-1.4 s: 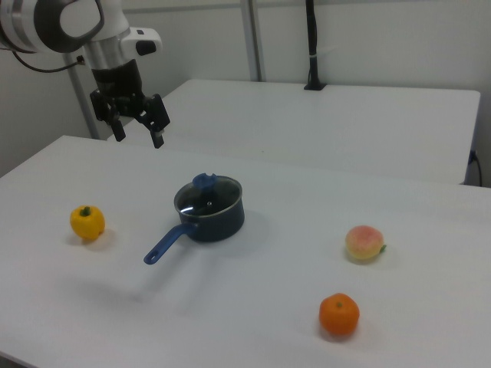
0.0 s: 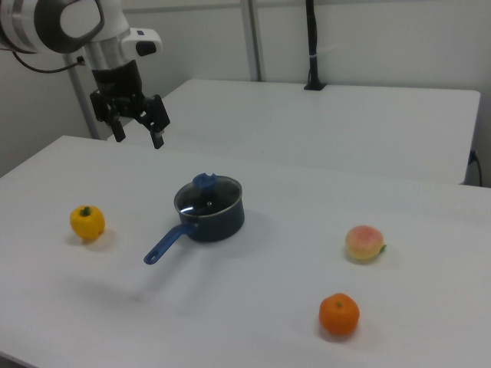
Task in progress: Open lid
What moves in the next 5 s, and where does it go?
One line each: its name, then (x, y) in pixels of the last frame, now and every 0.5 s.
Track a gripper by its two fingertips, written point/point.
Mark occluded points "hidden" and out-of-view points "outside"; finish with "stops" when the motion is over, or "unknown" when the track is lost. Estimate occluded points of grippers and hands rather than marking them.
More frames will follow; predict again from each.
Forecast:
glass lid with blue knob: (208, 195) (208, 195) (208, 195) (208, 195) (208, 195) (208, 195) (208, 195) (208, 195) (208, 194) (204, 183) (192, 184)
gripper: (159, 147)/(124, 141) (159, 147)/(124, 141) (183, 147)/(149, 141) (205, 151)/(172, 146) (213, 165)/(181, 160) (216, 173)/(186, 171) (219, 181)/(189, 180) (218, 183)/(197, 184) (217, 183)/(197, 184) (214, 176)/(194, 177) (208, 158)/(187, 159)

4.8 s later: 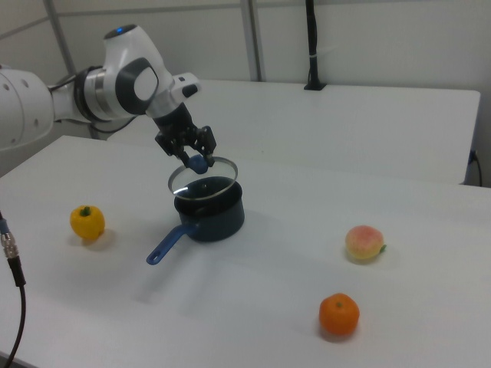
glass lid with blue knob: (203, 177) (178, 194) (154, 211) (130, 228) (121, 271) (124, 303) (142, 308) (147, 305) stops
gripper: (212, 165)/(191, 166) (196, 159)/(175, 161) (167, 176)/(143, 179) (145, 209)/(119, 212) (132, 258)/(103, 261) (144, 290)/(114, 292) (159, 288)/(133, 290) (160, 287)/(135, 288) (159, 285)/(123, 286) (132, 232)/(97, 235) (122, 168)/(86, 165)

